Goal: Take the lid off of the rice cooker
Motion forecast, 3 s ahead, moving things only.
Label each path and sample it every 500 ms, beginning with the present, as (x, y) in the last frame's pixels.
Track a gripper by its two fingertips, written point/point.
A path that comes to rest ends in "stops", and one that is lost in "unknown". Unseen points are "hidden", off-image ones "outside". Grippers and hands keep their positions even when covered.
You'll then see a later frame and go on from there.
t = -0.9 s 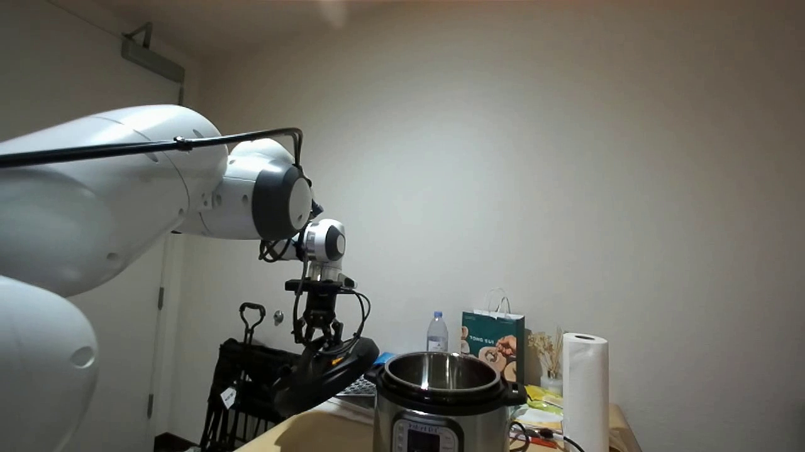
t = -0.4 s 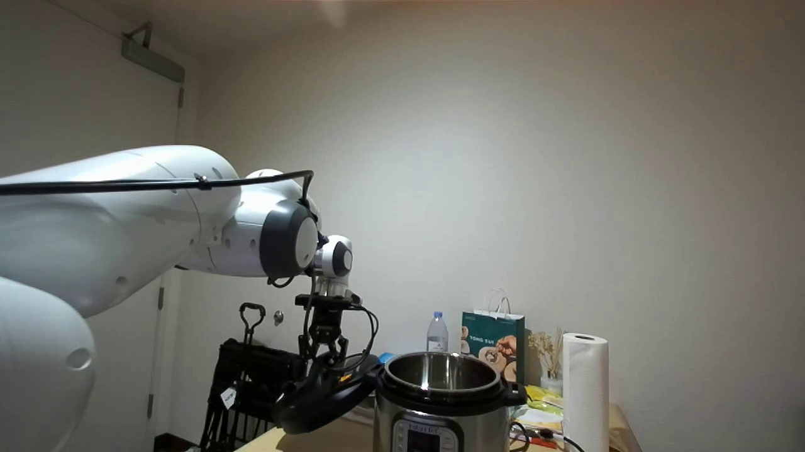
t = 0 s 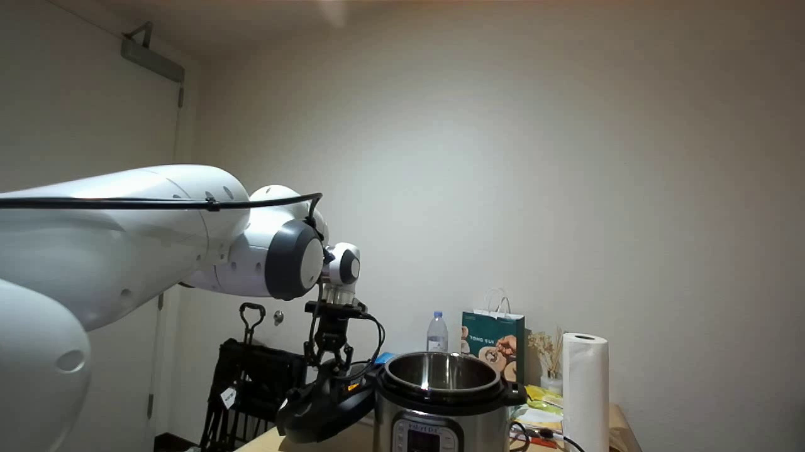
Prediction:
black cooker lid: (327, 404) (324, 415) (324, 420) (322, 428) (319, 432) (316, 437) (316, 438)
gripper: (324, 383)/(324, 383) (319, 395)/(319, 395) (323, 404)/(323, 404) (321, 409)/(321, 409) (323, 416)/(316, 415) (341, 392)/(317, 391) (357, 350)/(324, 350)

